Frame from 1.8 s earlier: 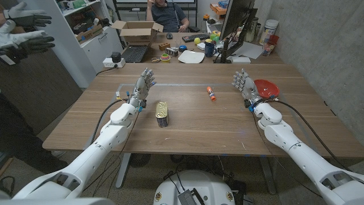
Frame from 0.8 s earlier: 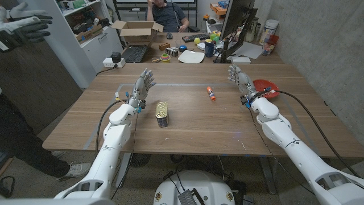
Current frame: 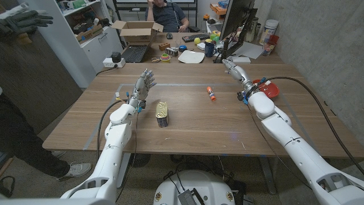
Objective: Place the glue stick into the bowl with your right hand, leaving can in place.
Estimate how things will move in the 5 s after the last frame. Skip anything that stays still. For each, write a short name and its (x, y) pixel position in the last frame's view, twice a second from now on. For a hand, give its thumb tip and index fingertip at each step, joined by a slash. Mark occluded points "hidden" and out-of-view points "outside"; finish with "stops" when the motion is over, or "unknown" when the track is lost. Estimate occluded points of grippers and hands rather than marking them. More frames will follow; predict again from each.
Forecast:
right robot hand: (223, 60)/(224, 61) (214, 62)/(218, 57) (206, 65)/(214, 55) (202, 70)/(211, 57) (199, 75)/(210, 60) (198, 81)/(208, 65) (196, 86)/(206, 69) (196, 89)/(206, 74) (198, 91)/(207, 77) (199, 94)/(208, 80) (200, 96)/(210, 83)
gloved human hand on the right: (5, 10)/(28, 7) (14, 5)/(31, 7) (23, 4)/(33, 7) (26, 7)/(38, 11) (28, 12)/(44, 16) (32, 19)/(48, 22) (35, 25)/(53, 27) (38, 30)/(58, 32) (40, 33)/(61, 37) (42, 36)/(62, 42) (42, 38)/(62, 45)

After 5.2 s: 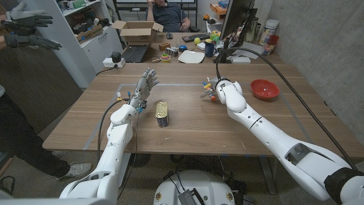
orange and white glue stick: (211, 93) (211, 94) (211, 94) (211, 94) (210, 95) (210, 96) (210, 96) (210, 96) (209, 93) (208, 91) (208, 87)
right robot hand: (201, 97)/(210, 84) (201, 98)/(211, 86) (201, 99)/(212, 88) (202, 100)/(213, 91) (206, 99)/(212, 92) (209, 100)/(212, 93) (209, 99)/(212, 93) (209, 99)/(212, 93) (209, 97)/(211, 90) (208, 95)/(210, 87) (208, 91)/(209, 83)
gloved human hand on the right: (42, 38)/(62, 46) (42, 39)/(61, 48) (42, 40)/(60, 49) (42, 42)/(59, 51) (43, 45)/(57, 52) (43, 48)/(55, 53) (42, 48)/(54, 52) (42, 48)/(52, 52) (40, 45)/(50, 48) (38, 41)/(47, 44) (35, 36)/(44, 39)

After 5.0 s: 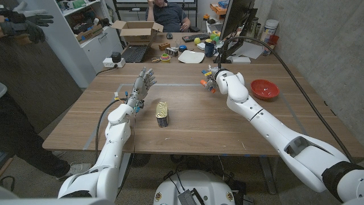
orange and white glue stick: (208, 87) (208, 83) (209, 80) (212, 77) (217, 75) (221, 73) (224, 72) (228, 71) (234, 72) (241, 72) (246, 73)
right robot hand: (208, 91)/(209, 83) (207, 86)/(210, 79) (207, 83)/(211, 76) (210, 80)/(214, 73) (215, 78)/(219, 71) (219, 77)/(223, 70) (222, 76)/(226, 68) (227, 75)/(230, 68) (233, 75)/(237, 68) (240, 76)/(244, 69) (246, 78)/(250, 71)
gloved human hand on the left: (26, 2)/(47, 11) (24, 1)/(45, 10) (22, 1)/(44, 10) (20, 1)/(43, 10) (18, 0)/(41, 10) stops
gloved human hand on the right: (35, 36)/(44, 39) (34, 35)/(44, 38) (34, 34)/(44, 37) (35, 33)/(46, 36) (35, 33)/(46, 37) (35, 33)/(45, 36) (35, 34)/(46, 37) (37, 37)/(49, 40) (39, 40)/(50, 43) (40, 44)/(51, 48) (42, 48)/(53, 53)

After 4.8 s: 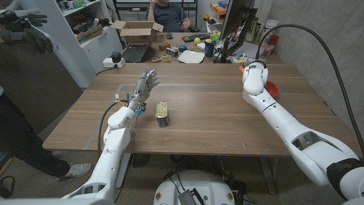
right robot hand: (245, 77)/(248, 70) (249, 79)/(252, 73) (253, 82)/(257, 75) (257, 84)/(260, 78) (258, 88)/(261, 82) (258, 91)/(262, 84) (257, 92)/(261, 85) (255, 93)/(261, 86) (254, 93)/(262, 86) (253, 92)/(264, 85) (253, 91)/(264, 82)
gloved human hand on the right: (42, 46)/(52, 51) (43, 51)/(54, 56) (44, 55)/(55, 61) (45, 60)/(56, 66) (45, 63)/(55, 70) (45, 66)/(55, 73) (45, 66)/(56, 73) (46, 66)/(58, 73) (46, 65)/(60, 72) (46, 64)/(62, 72) (46, 60)/(63, 67)

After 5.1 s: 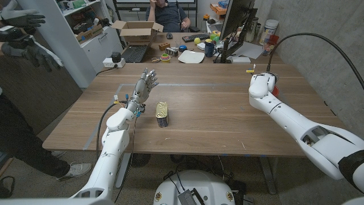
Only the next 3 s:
right robot hand: (253, 91)/(264, 81) (251, 87)/(263, 75) (250, 80)/(260, 67) (249, 72)/(257, 60) (247, 67)/(254, 54) (246, 63)/(253, 50) (246, 60)/(253, 47)
gloved human hand on the right: (45, 59)/(63, 65) (44, 51)/(61, 58) (43, 43)/(60, 48) (40, 35)/(58, 40) (37, 28)/(55, 32) (33, 22)/(50, 26) (28, 17)/(46, 21)

